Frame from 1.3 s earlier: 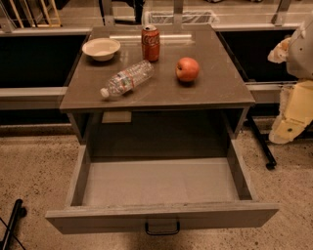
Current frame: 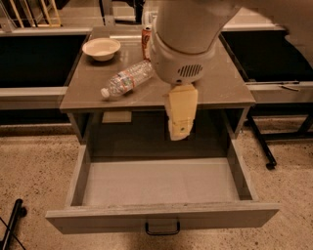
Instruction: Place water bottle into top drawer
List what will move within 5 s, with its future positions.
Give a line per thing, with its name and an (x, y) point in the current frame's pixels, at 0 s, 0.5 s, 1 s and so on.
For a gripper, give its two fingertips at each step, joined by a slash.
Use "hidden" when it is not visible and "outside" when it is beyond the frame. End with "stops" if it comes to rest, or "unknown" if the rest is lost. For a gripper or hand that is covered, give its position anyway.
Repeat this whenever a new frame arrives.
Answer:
clear plastic water bottle: (128, 79) (128, 79) (128, 79) (128, 79) (128, 79) (128, 79) (128, 79) (127, 81) (133, 83) (144, 94) (152, 126)
robot gripper: (179, 137)/(151, 53) (182, 132)/(149, 53) (184, 116)/(148, 50) (182, 99)/(143, 48) (170, 92)/(131, 48) (154, 91)/(120, 58) (140, 91)/(115, 69) (134, 90)/(117, 73) (137, 92)/(123, 77) (147, 105)/(135, 87) (153, 138)/(145, 120)

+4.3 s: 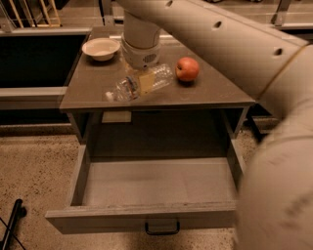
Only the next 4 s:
clear plastic water bottle: (141, 83) (149, 116) (150, 134) (148, 145) (145, 157) (142, 167) (141, 171) stops
robot gripper: (145, 94)/(132, 76) (151, 127)/(142, 109) (152, 145)/(144, 127) (150, 155)/(142, 138) (149, 165)/(139, 148) (144, 176)/(138, 159) (143, 182)/(138, 161) (143, 183)/(134, 157) (139, 185)/(125, 149)

